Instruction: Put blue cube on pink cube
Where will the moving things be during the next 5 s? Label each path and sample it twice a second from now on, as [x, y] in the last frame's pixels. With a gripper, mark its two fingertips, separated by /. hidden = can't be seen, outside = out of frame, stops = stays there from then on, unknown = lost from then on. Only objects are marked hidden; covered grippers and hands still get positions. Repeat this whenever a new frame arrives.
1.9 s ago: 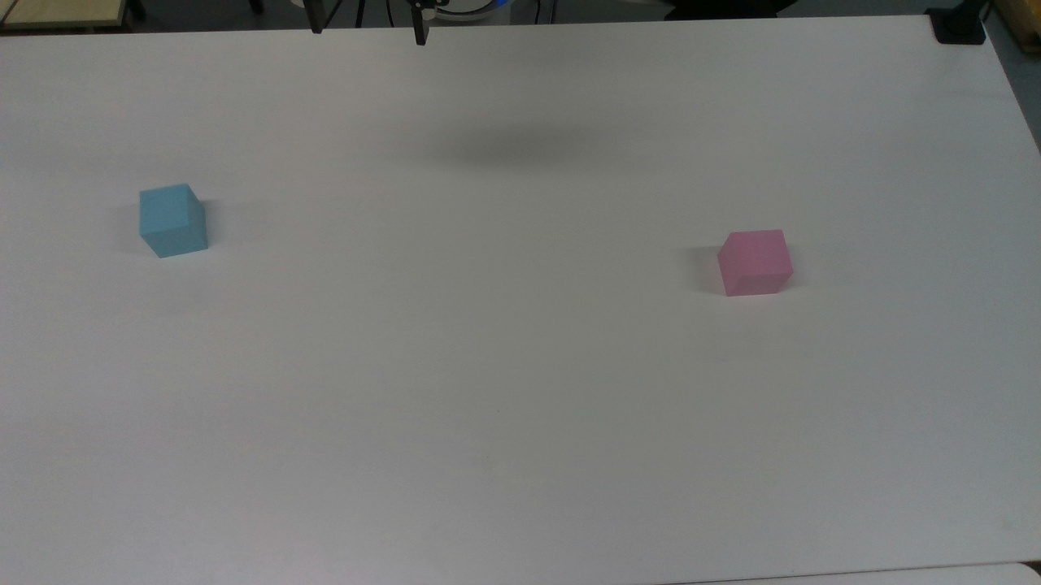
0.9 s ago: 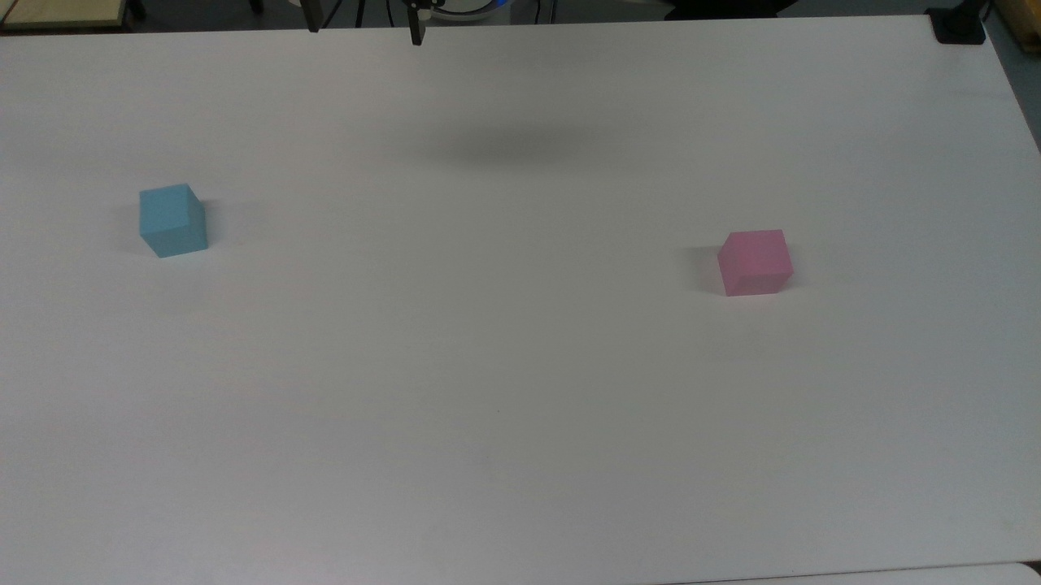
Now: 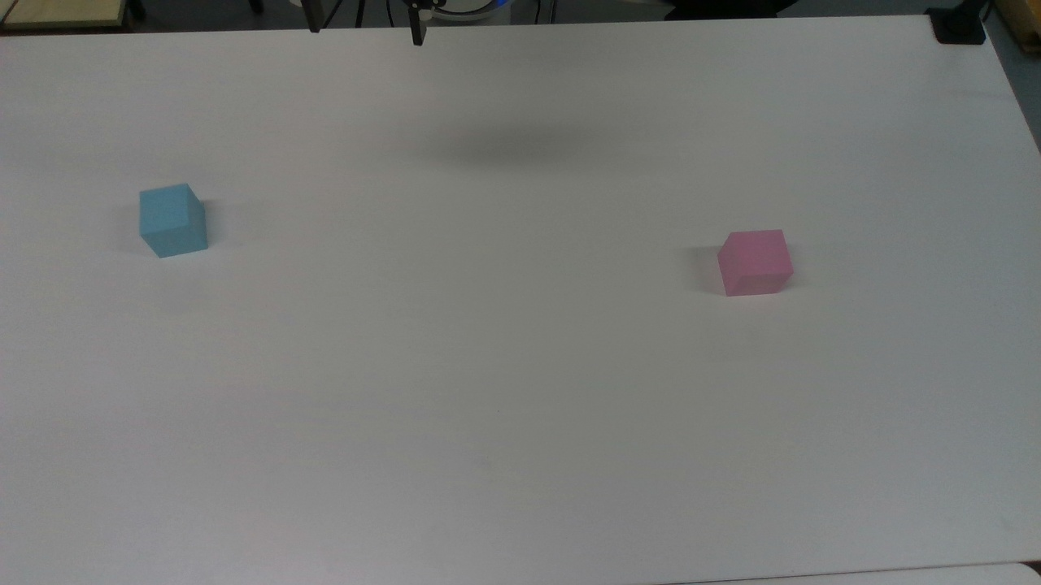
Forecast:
black two-finger gripper: [316, 31]/[418, 44] [317, 31]/[421, 44] [326, 33]/[429, 45] [331, 39]/[435, 52] [338, 48]/[441, 61] [335, 49]/[439, 60] [270, 22]/[374, 15] [184, 96]/[279, 86] [168, 152]/[249, 143] [136, 192]/[216, 191] [129, 205]/[202, 206]

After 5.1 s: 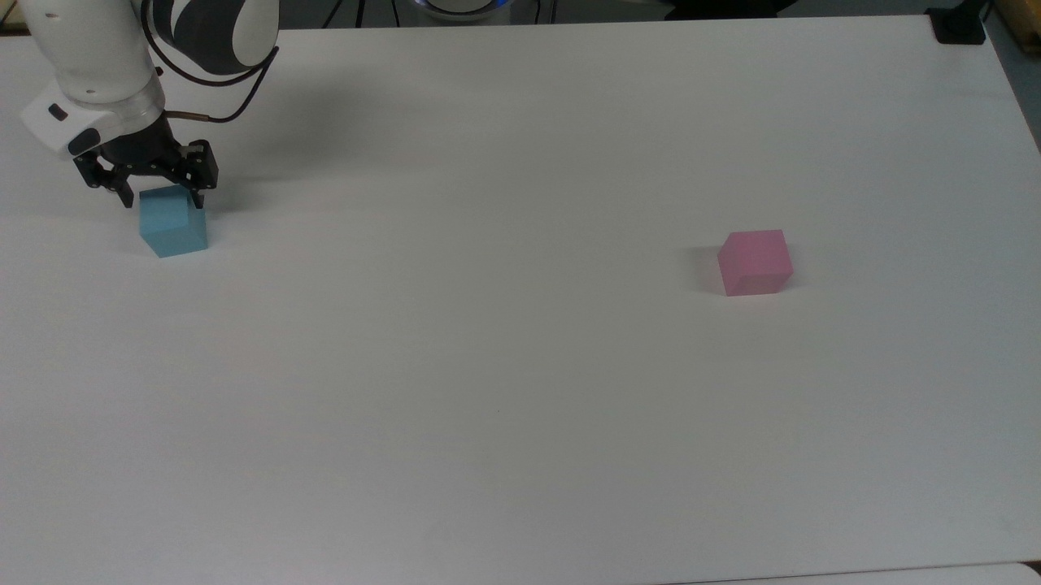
blue cube: [172, 219] [168, 223] [223, 173] [385, 138] [583, 142] [695, 172] [753, 224] [776, 233] stops
black two-finger gripper: [128, 206]/[200, 208] [137, 207]/[186, 212] [187, 153]/[243, 156] [350, 114]/[410, 120] [552, 121]/[611, 122] [664, 158]/[722, 152] [726, 213]/[781, 201] [751, 224]/[802, 212] [756, 224]/[807, 213] [745, 229]/[804, 221] [728, 212]/[813, 210]

